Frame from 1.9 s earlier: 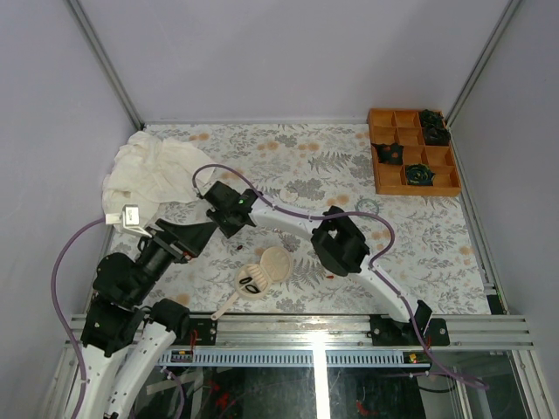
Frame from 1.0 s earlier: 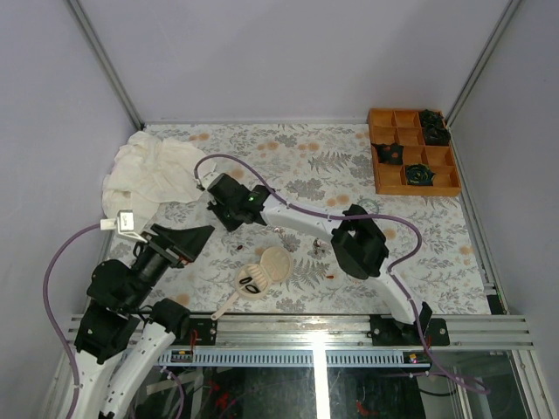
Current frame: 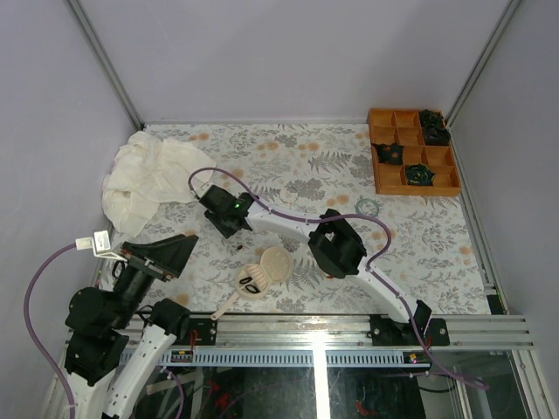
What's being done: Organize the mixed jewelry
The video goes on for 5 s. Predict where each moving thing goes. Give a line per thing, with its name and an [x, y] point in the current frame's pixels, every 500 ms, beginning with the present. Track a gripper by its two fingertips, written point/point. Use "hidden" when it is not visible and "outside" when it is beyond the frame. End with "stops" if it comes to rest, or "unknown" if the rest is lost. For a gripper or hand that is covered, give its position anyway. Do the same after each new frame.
thin silver necklace: [230, 213] [230, 213] [230, 213] [230, 213] [230, 213] [230, 213] [230, 213] [230, 213] [231, 213] [236, 210] [241, 204]
robot's right gripper: [227, 231]/[233, 225] [226, 234]/[226, 234] [238, 231]/[238, 231] [225, 203]/[235, 195] [231, 209]/[239, 202] [237, 200]/[245, 195] [237, 199]/[241, 196] [232, 198]/[239, 193] [236, 196]/[236, 196] [245, 197]/[245, 197] [243, 185]/[243, 185]

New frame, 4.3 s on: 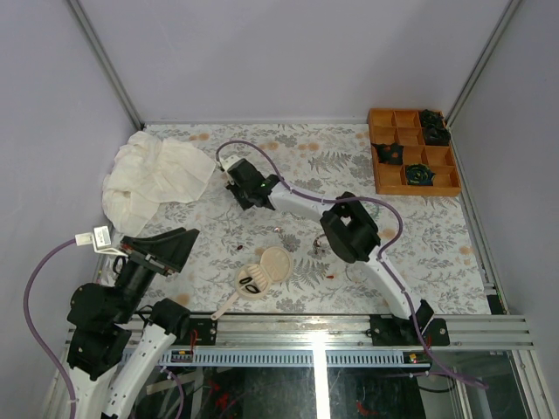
thin silver necklace: [234, 212] [239, 206] [246, 200] [254, 197] [265, 196] [269, 211] [283, 223] [280, 230] [280, 236] [279, 243] [280, 246]
robot's left gripper: [188, 227]/[200, 229] [190, 229]/[202, 230] [192, 230]/[204, 230] [194, 231]/[207, 231] [194, 232]/[207, 231] [197, 232]/[210, 231] [205, 238]/[219, 232] [224, 241]/[234, 238] [234, 238]/[239, 237] stops
robot's right gripper: [244, 200]/[244, 200] [244, 190]/[244, 190] [242, 174]/[242, 174] [247, 169]/[247, 169] [254, 161]/[254, 161] [268, 182]/[268, 182] [276, 203]/[276, 203] [276, 208]/[276, 208] [273, 213]/[273, 213] [274, 220]/[274, 220] [273, 221]/[273, 221]

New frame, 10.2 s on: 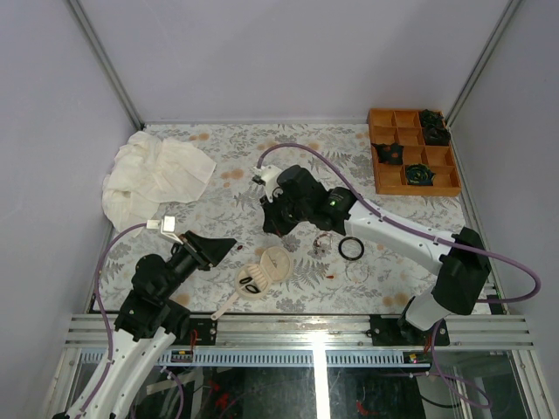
robot's right gripper: [265, 228]/[265, 228] [270, 225]/[270, 225] [281, 229]/[281, 229] [288, 231]/[288, 231] [293, 234]/[293, 234] [295, 237]/[295, 237] [294, 238]/[294, 238] [289, 241]/[289, 241] stops

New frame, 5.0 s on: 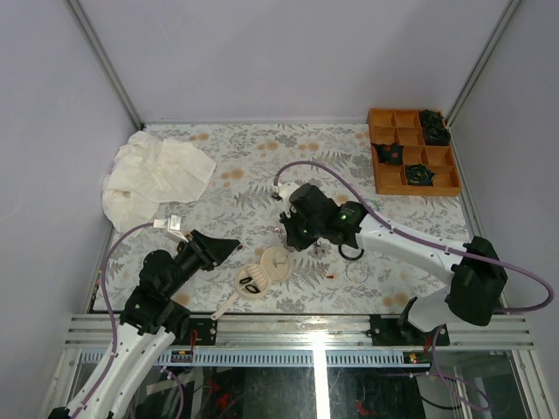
robot's left gripper: [237, 244]/[241, 242] [237, 244]/[241, 242] [237, 244]/[241, 242] [238, 248]/[240, 247] [240, 260]/[241, 260] [246, 274]/[246, 274] [249, 282]/[249, 282] stops
robot's right gripper: [289, 242]/[289, 242] [287, 242]/[287, 242] [284, 241]/[284, 241] [279, 242]/[279, 242] [276, 243]/[276, 243] [276, 243]/[276, 243] [282, 241]/[282, 241] [287, 243]/[287, 243] [290, 246]/[290, 246] [288, 245]/[288, 245] [285, 248]/[285, 248]

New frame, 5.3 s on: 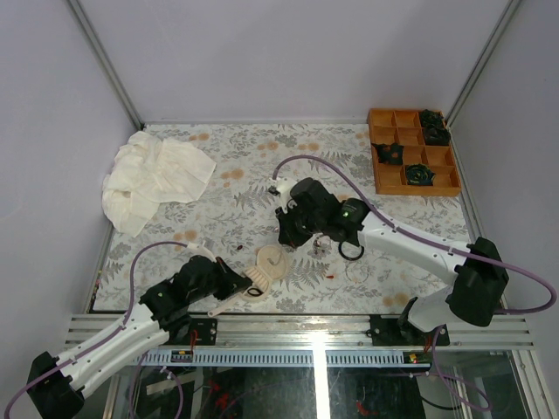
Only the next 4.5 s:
robot's right gripper: [280, 240]/[280, 240] [281, 232]/[281, 232] [282, 232]/[282, 232] [276, 227]/[276, 227] [273, 226]/[273, 226] [269, 228]/[269, 228] [266, 232]/[266, 232] [265, 240]/[265, 240] [266, 244]/[266, 244] [269, 250]/[269, 250]

